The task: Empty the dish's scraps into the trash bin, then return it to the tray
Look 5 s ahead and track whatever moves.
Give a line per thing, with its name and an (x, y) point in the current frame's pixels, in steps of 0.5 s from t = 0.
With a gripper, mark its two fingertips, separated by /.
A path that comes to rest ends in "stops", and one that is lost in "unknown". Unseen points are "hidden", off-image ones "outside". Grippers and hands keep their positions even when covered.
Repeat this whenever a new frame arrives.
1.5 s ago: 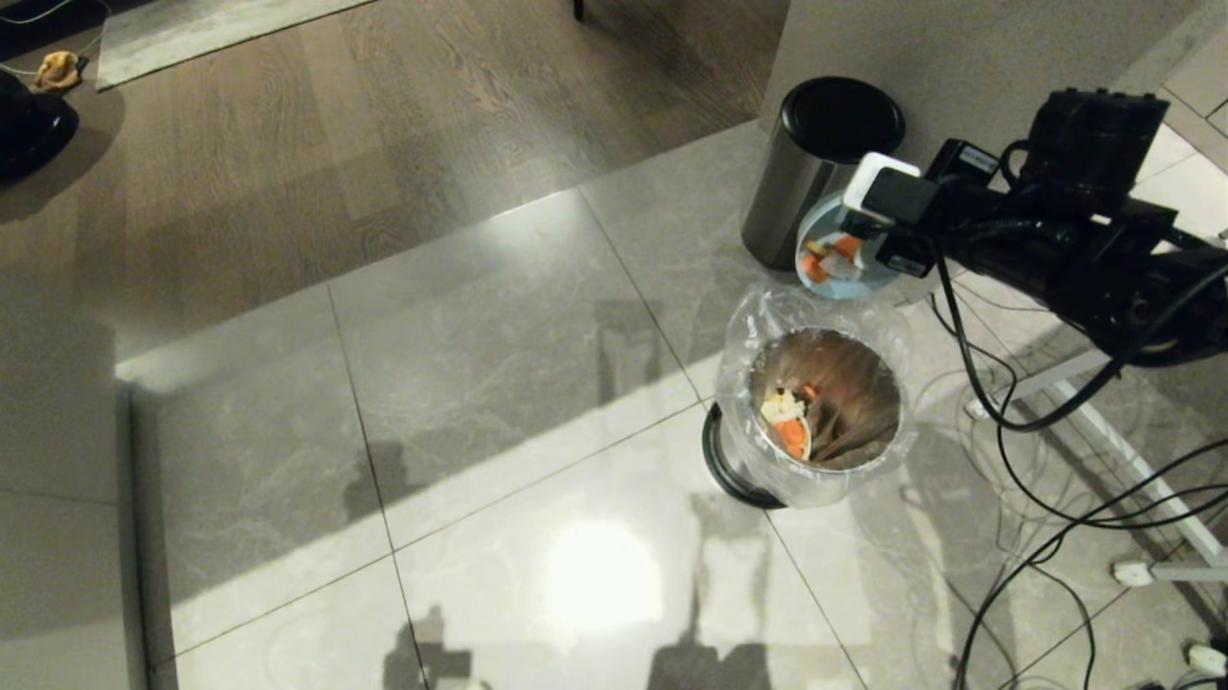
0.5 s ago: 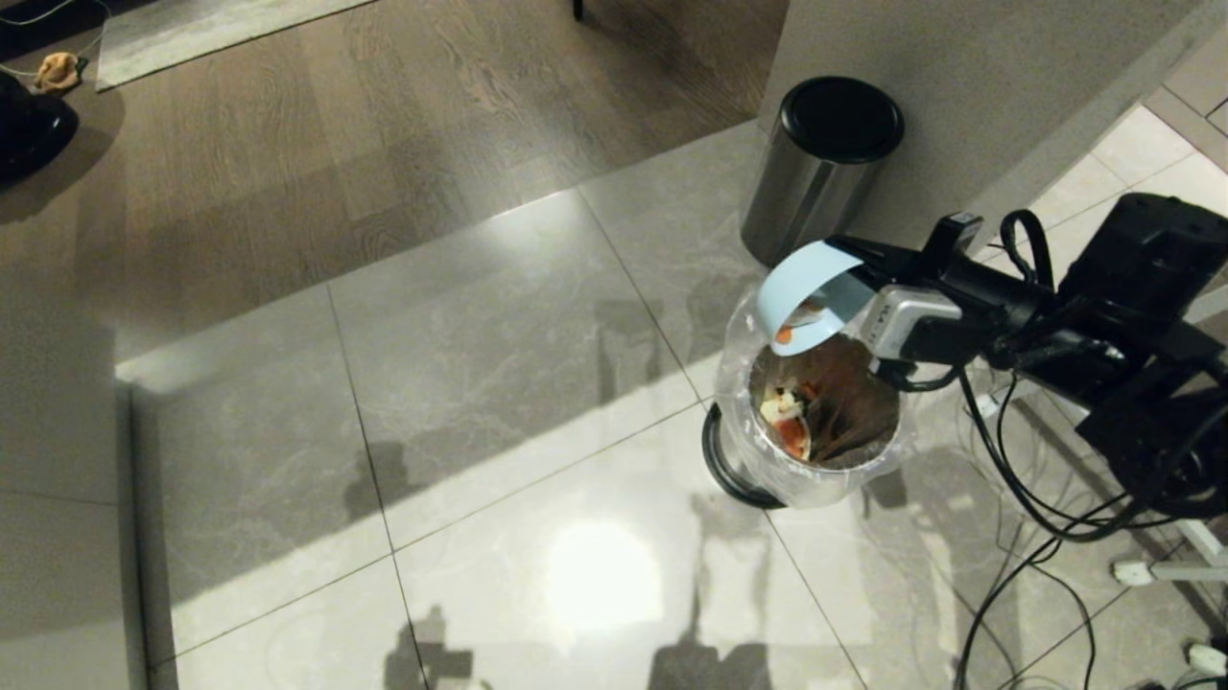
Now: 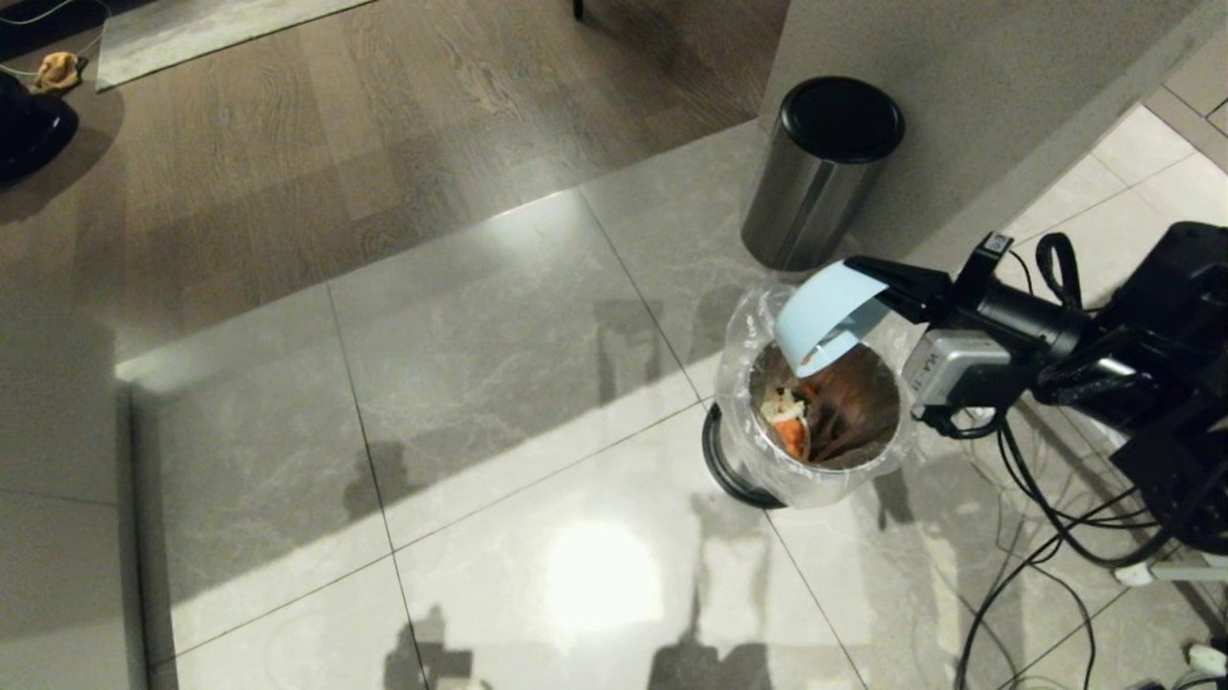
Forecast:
light blue bowl: (833, 318) (846, 309) (859, 299) (873, 292) (892, 297) (938, 259) (953, 259) (934, 238) (952, 149) (972, 142) (981, 147)
orange and white food scraps: hidden hidden hidden hidden hidden hidden hidden hidden (882, 272) (794, 429) (794, 429)
right gripper: (862, 282)/(844, 261) (876, 271)/(859, 251) (890, 260)/(874, 242) (905, 251)/(890, 234) (923, 253)/(909, 234) (980, 211)/(965, 192) (999, 210)/(984, 188) (984, 193)/(967, 170) (1009, 92)/(994, 65) (1037, 78)/(1020, 49) (1046, 82)/(1029, 53)

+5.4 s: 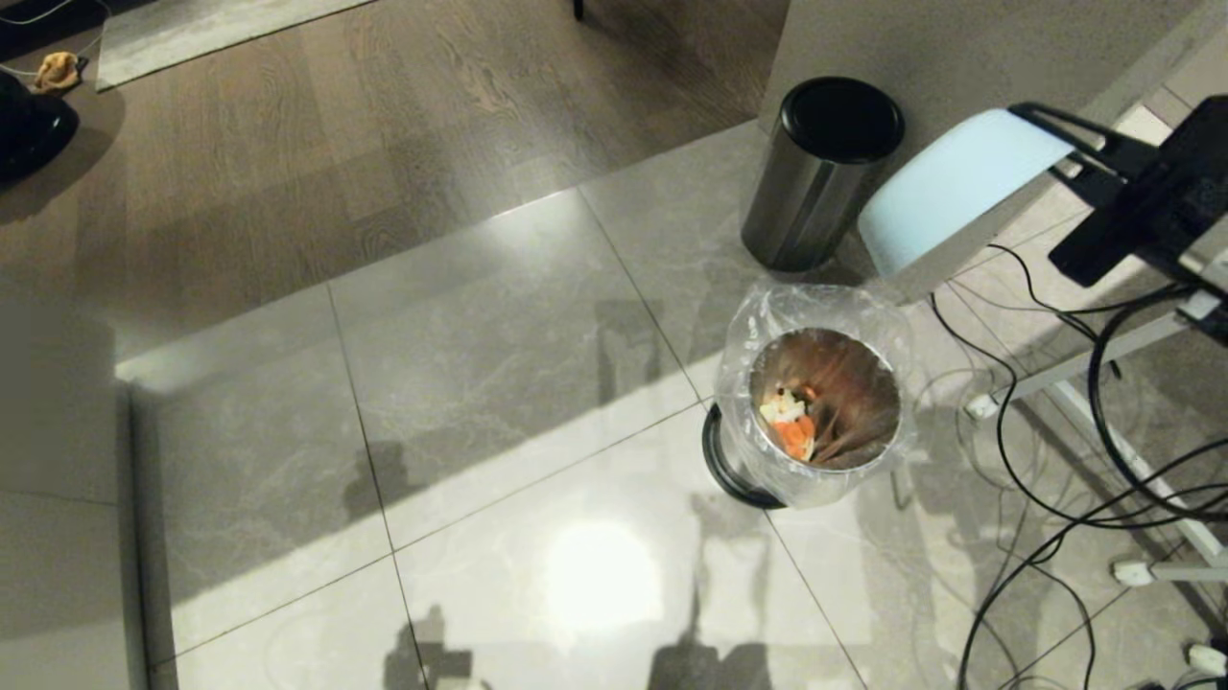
light blue bowl: (963, 192) (969, 229) (1009, 349) (1052, 475) (1099, 594) (1149, 673) (1169, 677) (1184, 681) stops
right gripper: (1026, 136)/(1007, 109) (1019, 195)/(1015, 167) (1059, 317)/(1061, 302) (1101, 443)/(1111, 443) (1132, 535)/(1147, 546) outside outside outside outside outside outside

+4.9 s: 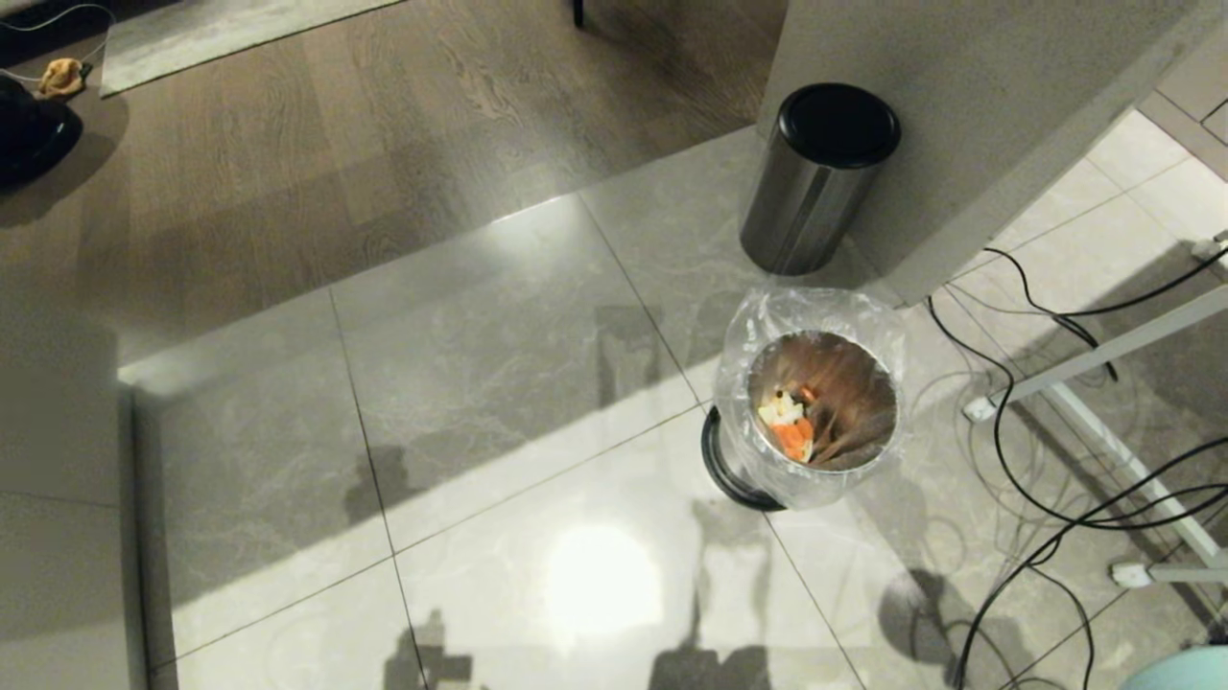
orange and white food scraps: (792, 431) (784, 452) (778, 473) (775, 495) (772, 510) (770, 519) (769, 521) (769, 524) (775, 527) (797, 533) (876, 563)

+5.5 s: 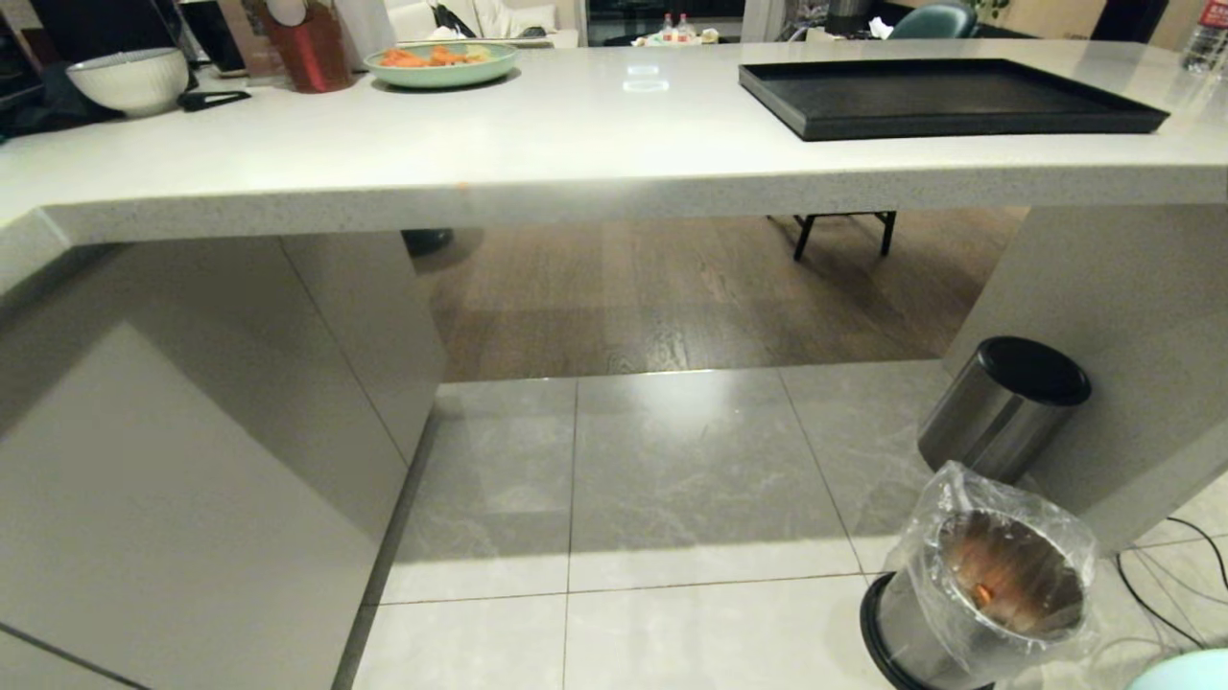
orange and white food scraps: (977, 604) (977, 604) (960, 607) (932, 612) (909, 617) stops

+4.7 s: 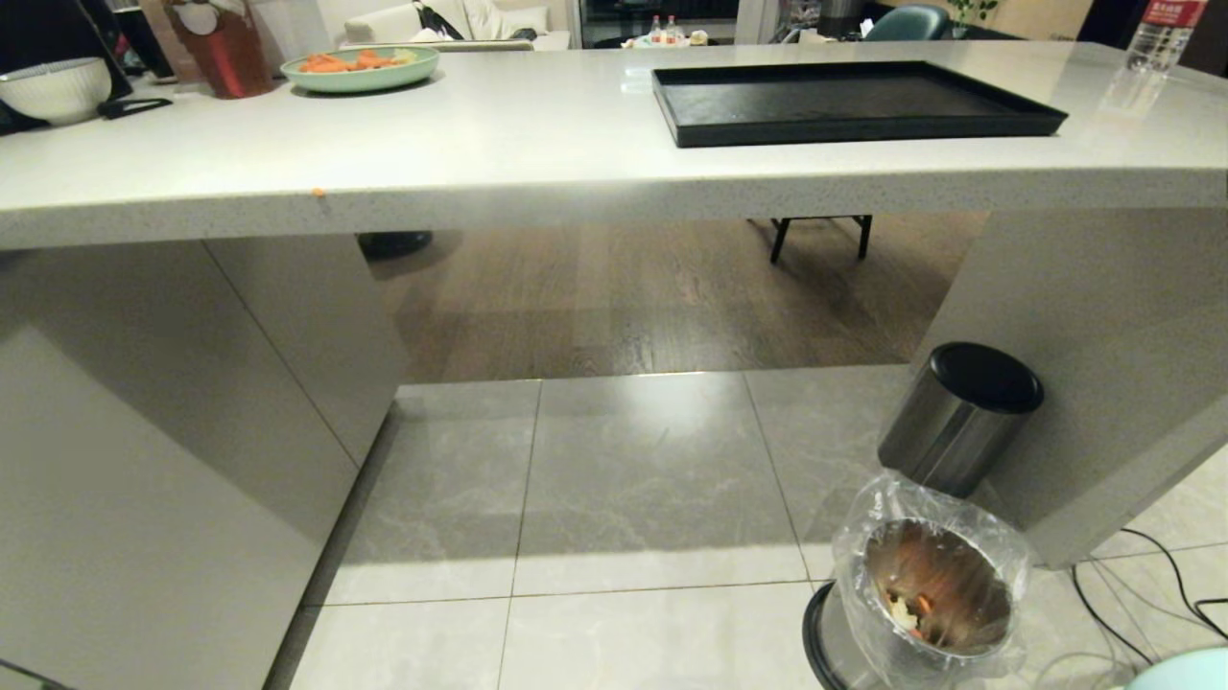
orange and white food scraps: (909, 619) (909, 619) (918, 640) (933, 676) (934, 678) (924, 682) hidden hidden hidden hidden hidden

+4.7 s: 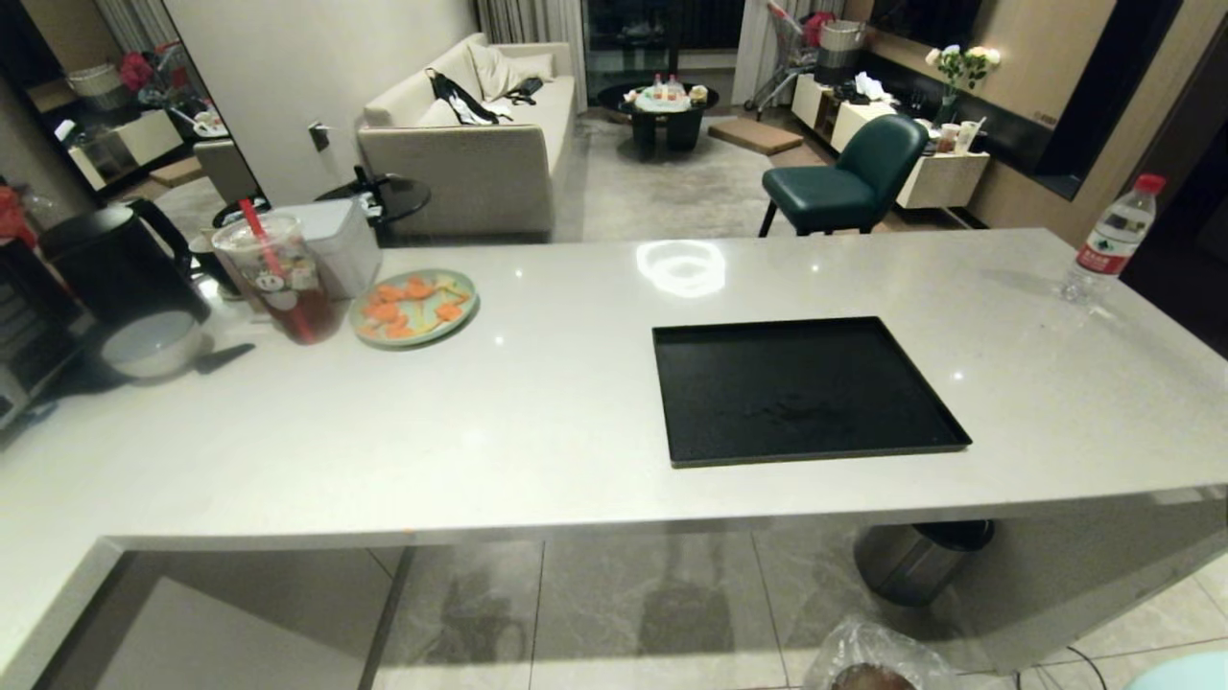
light blue bowl: (1188, 684) (1188, 684) (1188, 684) (1188, 684) (1185, 678) (1136, 591) (976, 374) (902, 393) (828, 412) (789, 422) (789, 424)
right gripper: outside outside outside outside outside outside (1001, 382)/(1023, 392) (910, 402)/(941, 415) (820, 422)/(859, 438) (771, 429)/(818, 448) (769, 422)/(822, 444)

